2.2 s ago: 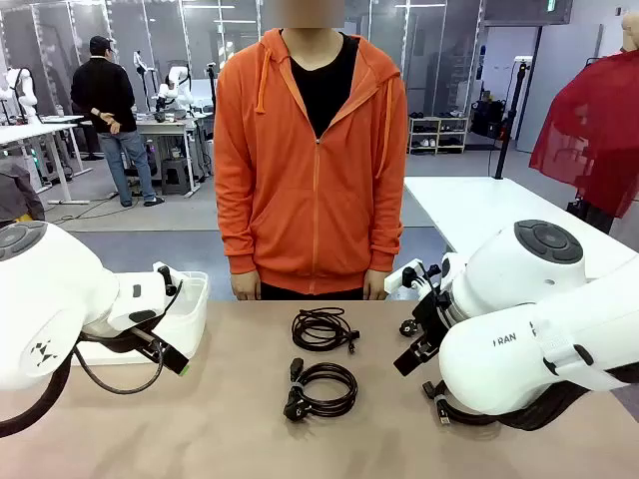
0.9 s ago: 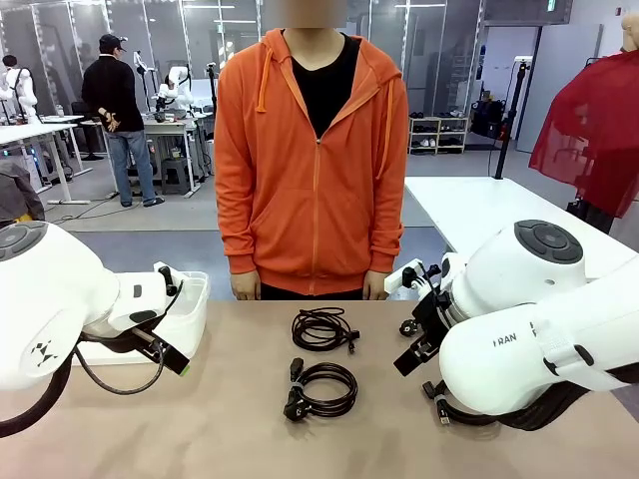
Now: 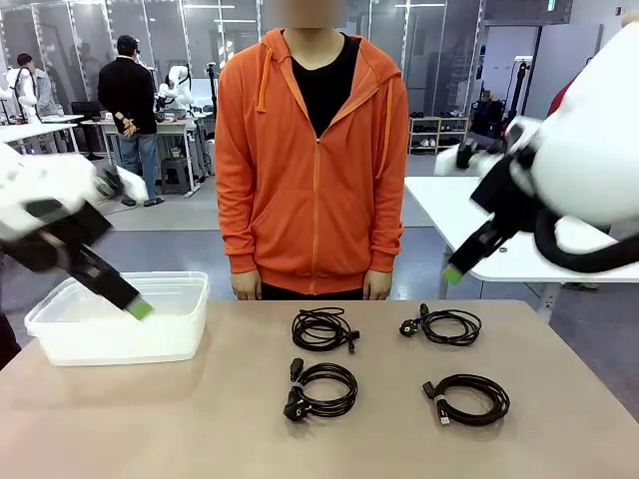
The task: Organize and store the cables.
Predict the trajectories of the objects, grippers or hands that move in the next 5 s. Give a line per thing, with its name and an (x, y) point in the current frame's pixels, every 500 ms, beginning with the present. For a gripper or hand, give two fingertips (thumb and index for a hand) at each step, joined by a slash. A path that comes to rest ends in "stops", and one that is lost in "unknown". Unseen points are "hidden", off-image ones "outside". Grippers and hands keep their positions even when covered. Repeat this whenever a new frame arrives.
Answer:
thin black power cable: (442, 326) (442, 326) (442, 326) (442, 326) (442, 326) (437, 308) (423, 261) (412, 221) (421, 202) (448, 193) (463, 183)
hand on the left: (260, 298)/(252, 303) (260, 298)/(252, 303) (259, 298)/(251, 303) (261, 298)/(254, 303) (268, 295)/(262, 300) (282, 293)/(276, 298) (306, 296)/(299, 301) (359, 259)/(355, 266) (415, 202)/(419, 216) (448, 183)/(452, 200) (468, 174)/(471, 188)
hand on the right: (365, 297)/(372, 302) (364, 297)/(371, 302) (364, 297)/(371, 302) (366, 295)/(372, 301) (387, 300)/(400, 308) (415, 291)/(435, 302) (420, 239)/(422, 251) (418, 197)/(412, 212) (423, 184)/(422, 198) (445, 179)/(446, 190) (462, 168)/(463, 179)
robot's left gripper: (146, 315)/(118, 290) (9, 252)/outside outside outside outside outside outside outside outside outside (101, 265)/(49, 262)
robot's right gripper: (482, 254)/(449, 278) (561, 198)/(532, 219) outside/(619, 207) stops

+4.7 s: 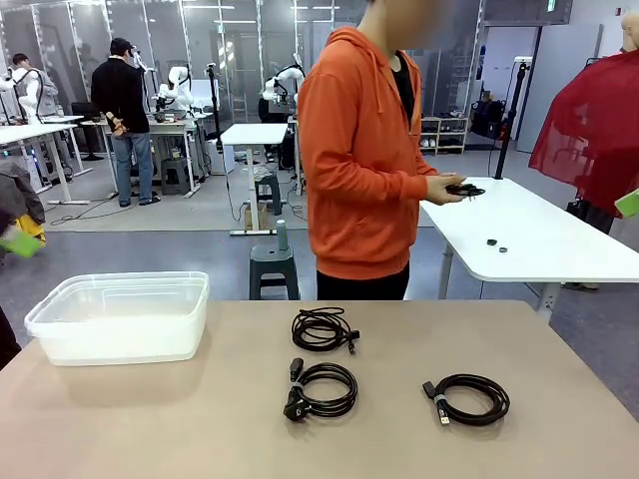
thin black power cable: (460, 190) (465, 178) (469, 167) (459, 171) (449, 176) (441, 182) (433, 187) (427, 186) (437, 184) (437, 175) (435, 172)
hand on the left: (462, 179)/(465, 196) (472, 171)/(474, 184) (482, 164)/(483, 172) (474, 172)/(472, 181) (465, 180)/(460, 190) (455, 186)/(450, 197) (444, 186)/(442, 196) (438, 185)/(436, 194) (449, 186)/(440, 197) (459, 172)/(452, 184) (458, 168)/(453, 180)
hand on the right: (455, 176)/(457, 187) (467, 163)/(467, 173) (479, 150)/(477, 160) (469, 156)/(465, 165) (458, 163)/(453, 171) (450, 170)/(444, 177) (443, 174)/(439, 182) (437, 174)/(436, 183) (458, 174)/(441, 180) (445, 164)/(440, 171) (440, 160)/(439, 169)
robot's left gripper: (32, 251)/outside (128, 280)/(71, 280) (156, 307)/(97, 307) (156, 307)/(97, 307) (247, 349)/(185, 355) (286, 351)/(233, 358) (299, 356)/(249, 361) (310, 366)/(261, 358) (309, 362)/(280, 330) (297, 370)/(285, 334) (297, 372)/(287, 337)

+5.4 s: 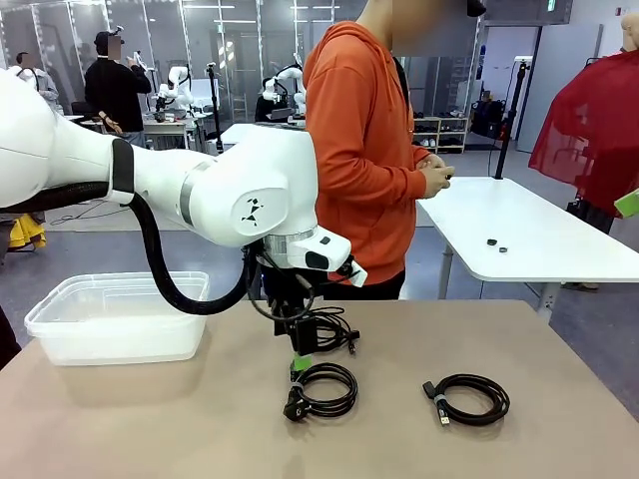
black power cable with grey strap: (321, 390) (321, 390) (321, 390) (321, 390) (321, 390) (321, 390) (321, 390) (323, 391) (319, 362) (315, 327) (313, 306)
thin black power cable: (432, 174) (448, 181) (455, 185) (454, 182) (456, 182) (461, 186) (465, 189) (451, 196) (451, 198) (455, 198) (461, 197)
small black cable tie: (491, 242) (491, 242) (491, 242) (491, 242) (485, 227) (475, 203) (465, 179) hidden hidden (467, 185) (468, 183)
hand on the left: (452, 170)/(449, 183) (466, 174)/(468, 186) (472, 194)/(463, 199) (483, 226)/(487, 226) (482, 225)/(489, 226) (473, 202)/(478, 208) (464, 179)/(466, 190) (468, 181)/(471, 189) (468, 183)/(467, 190) (466, 185)/(462, 192) (467, 187)/(462, 194)
hand on the right: (440, 161)/(438, 170) (450, 167)/(451, 176) (460, 177)/(459, 185) (457, 174)/(454, 183) (458, 171)/(455, 181) (461, 169)/(460, 178) (464, 167)/(465, 176) (457, 171)/(464, 180) (462, 174)/(464, 182) (469, 176)/(464, 183) (473, 173)/(467, 180)
robot's left gripper: (302, 366)/(284, 333) (317, 359)/(274, 346) (319, 384)/(272, 384) (321, 383)/(276, 388) (320, 385)/(276, 389) (311, 393)/(284, 396) (301, 395)/(293, 395) (301, 393)/(295, 394) (306, 390)/(297, 390) (290, 318)/(279, 318) (292, 305)/(281, 305)

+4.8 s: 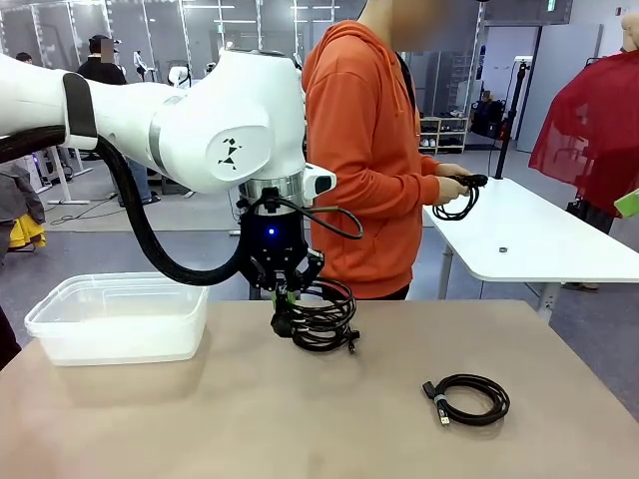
black power cable with grey strap: (313, 306) (312, 306) (284, 295) (192, 234) (99, 222) (99, 240) (99, 252) (98, 259) (99, 279) (102, 293) (105, 303)
thin black power cable: (458, 198) (464, 195) (470, 191) (468, 190) (469, 187) (467, 184) (467, 183) (468, 182) (471, 180) (467, 182) (460, 185)
small black cable tie: (466, 184) (470, 182) (471, 178) (469, 177) (466, 172) (468, 168) (469, 167) (469, 168) (470, 164) hidden hidden
hand on the left: (466, 188)/(460, 194) (468, 185)/(465, 195) (465, 178)/(469, 184) (463, 176)/(467, 182) (463, 169)/(466, 179) (466, 163)/(468, 174) (468, 160)/(468, 173) (466, 162)/(467, 174) (463, 162)/(469, 170) (468, 163)/(474, 171) (475, 166)/(480, 177)
hand on the right: (471, 175)/(465, 181) (475, 171)/(469, 178) (478, 169)/(473, 176) (476, 165)/(478, 169) (473, 161)/(480, 165) (473, 157)/(486, 160) (473, 155)/(486, 158) (471, 153)/(479, 160) (472, 150)/(480, 156) (471, 152)/(479, 159) (467, 155)/(474, 164)
robot's left gripper: (291, 304)/(279, 303) (290, 304)/(279, 304) (259, 291)/(248, 291) (174, 231)/(164, 231) (82, 221)/(72, 222) (76, 248)/(66, 249) (83, 253)/(73, 254) (81, 259)/(72, 260) (81, 279)/(73, 279) (90, 302)/(82, 303) (95, 305)/(73, 305)

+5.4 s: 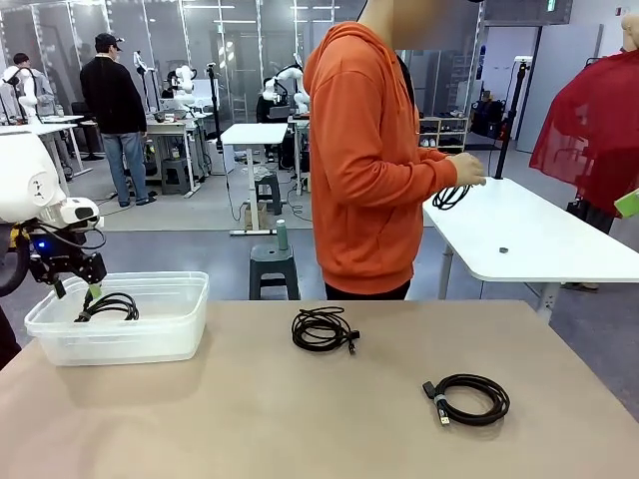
thin black power cable: (454, 188) (451, 188) (454, 188) (453, 182) (450, 181) (452, 160) (455, 156) (455, 161) (449, 176) (444, 189) (445, 190)
hand on the left: (480, 169)/(485, 182) (481, 166)/(482, 181) (484, 163)/(485, 181) (482, 161)/(483, 177) (485, 166)/(481, 174) (479, 140)/(476, 149) (481, 138)/(476, 147) (484, 143)/(476, 153) (478, 167)/(471, 182) (480, 188)/(466, 204) (475, 190)/(471, 201)
hand on the right: (463, 158)/(469, 168) (462, 159)/(468, 168) (469, 158)/(476, 165) (467, 154)/(476, 160) (458, 160)/(464, 169) (456, 132)/(465, 139) (458, 126)/(465, 136) (459, 130)/(465, 141) (456, 153)/(460, 163) (452, 172)/(458, 182) (455, 172)/(459, 181)
robot's left gripper: (97, 295)/(62, 295) (91, 294)/(52, 293) (91, 295)/(52, 294) (91, 295)/(52, 294) (91, 295)/(52, 294) (76, 270)/(44, 260) (82, 265)/(59, 242) (61, 238)/(35, 213) (57, 218)/(27, 201) (56, 213)/(26, 197) (55, 212)/(26, 197)

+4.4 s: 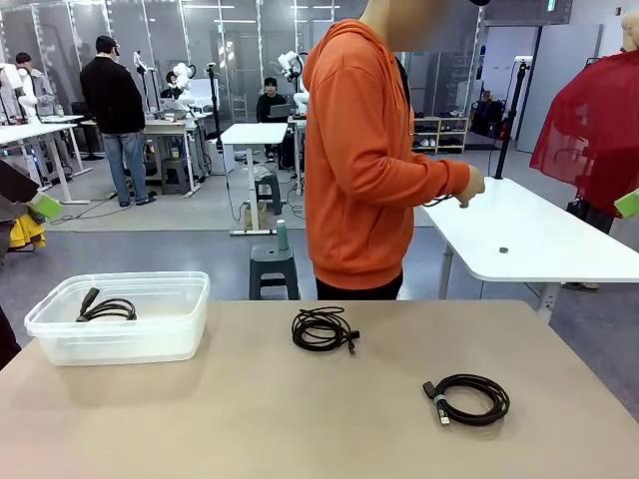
thin black power cable: (444, 189) (445, 189) (442, 198) (437, 208) (434, 208) (422, 208) (408, 232) (410, 268) (423, 297) (438, 324) (449, 345)
small black cable tie: hidden hidden hidden hidden hidden (420, 208) (409, 232) (411, 270) (425, 303) (441, 334) (453, 359)
hand on the left: (481, 188)/(465, 205) (476, 189)/(470, 201) (465, 193)/(463, 204) (452, 198)/(452, 208) (431, 204)/(437, 217) (419, 203)/(421, 218) (404, 225)/(401, 241) (369, 260)/(367, 278) (340, 277)/(337, 291) (314, 289)/(308, 299) (294, 298)/(286, 304)
hand on the right: (451, 173)/(457, 183) (455, 172)/(459, 181) (458, 180)/(459, 190) (462, 190)/(458, 201) (454, 199)/(448, 213) (442, 198)/(433, 211) (427, 220)/(422, 234) (439, 255)/(424, 263) (451, 262)/(443, 269) (462, 262)/(465, 269) (470, 262)/(482, 269)
robot's left gripper: (55, 212)/(25, 196) (55, 212)/(26, 197) (28, 209)/(3, 193) outside stops

